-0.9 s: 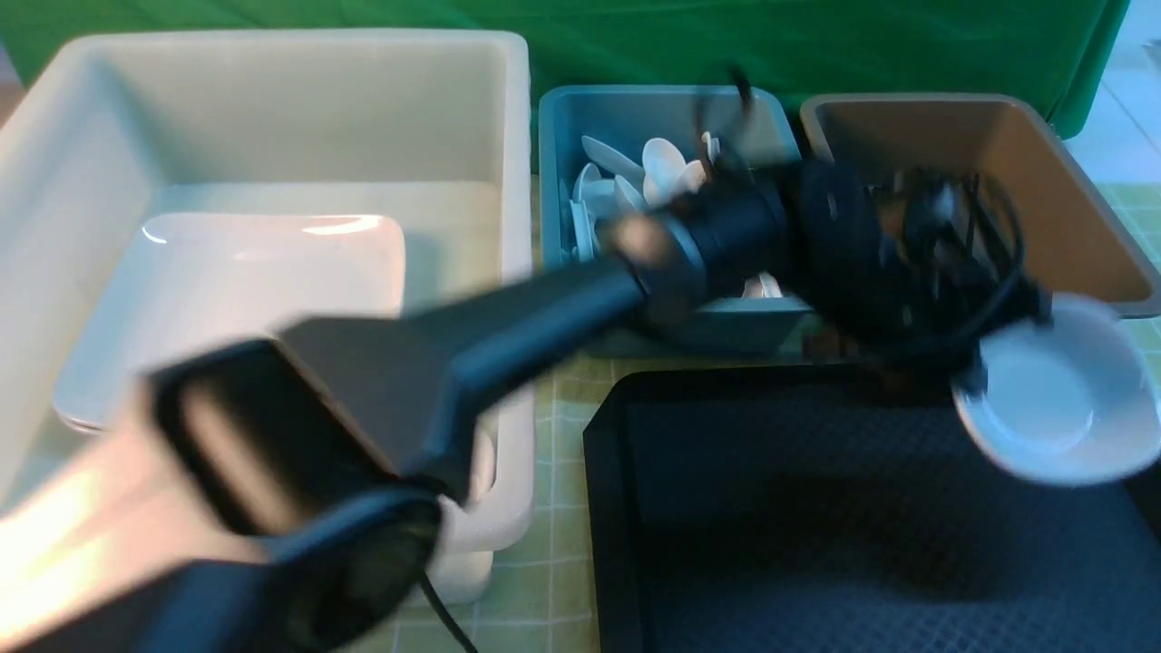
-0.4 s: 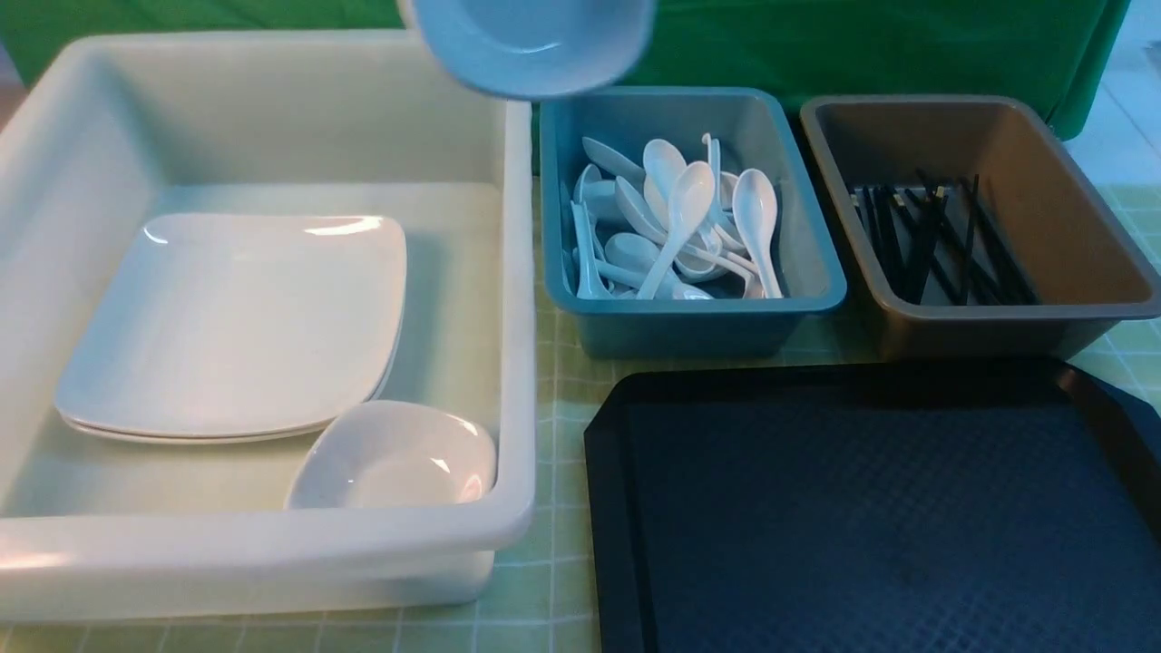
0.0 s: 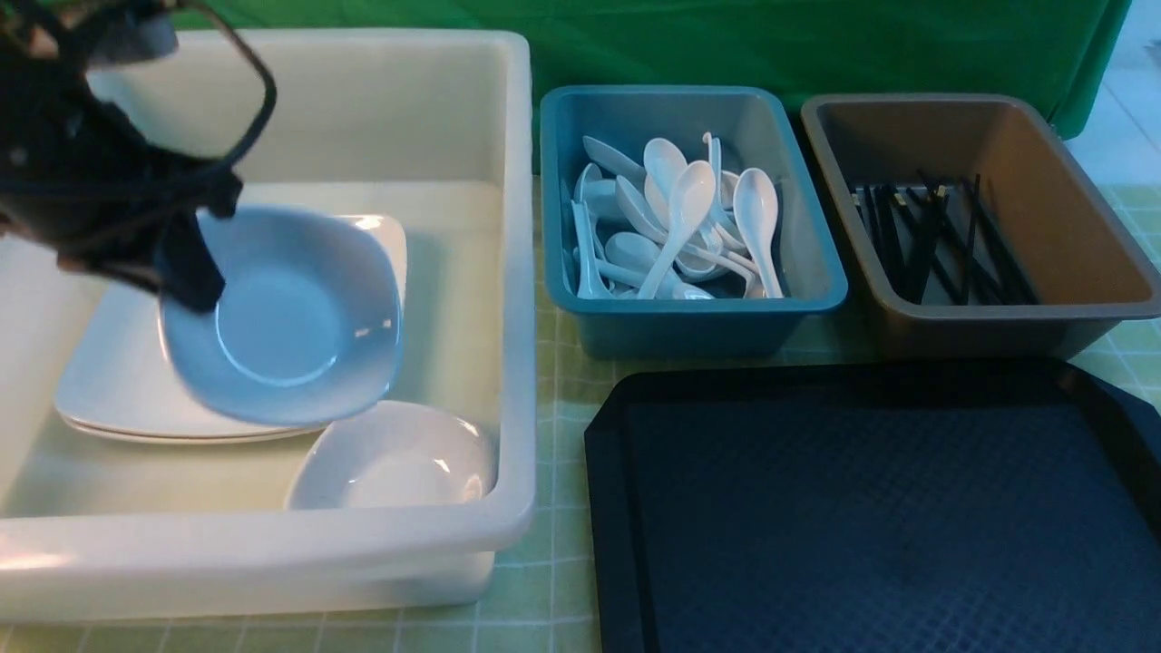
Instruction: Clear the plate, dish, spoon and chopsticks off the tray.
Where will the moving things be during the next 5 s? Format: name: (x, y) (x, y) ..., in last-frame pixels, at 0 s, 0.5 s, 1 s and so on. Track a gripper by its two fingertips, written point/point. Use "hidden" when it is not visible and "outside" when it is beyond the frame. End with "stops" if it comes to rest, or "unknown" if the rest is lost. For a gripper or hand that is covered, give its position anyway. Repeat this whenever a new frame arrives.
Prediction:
small white dish: (281, 316) (367, 428) (376, 441) (390, 464) stops
robot's left gripper: (194, 270)/(197, 270) (303, 394)/(305, 395) (313, 391)/(330, 396) (234, 305)/(293, 319) (219, 211)/(220, 211) (211, 189)/(212, 189) (246, 179)/(247, 179) (231, 162)/(232, 162) (171, 242)/(172, 242) (1, 400)/(2, 400) outside

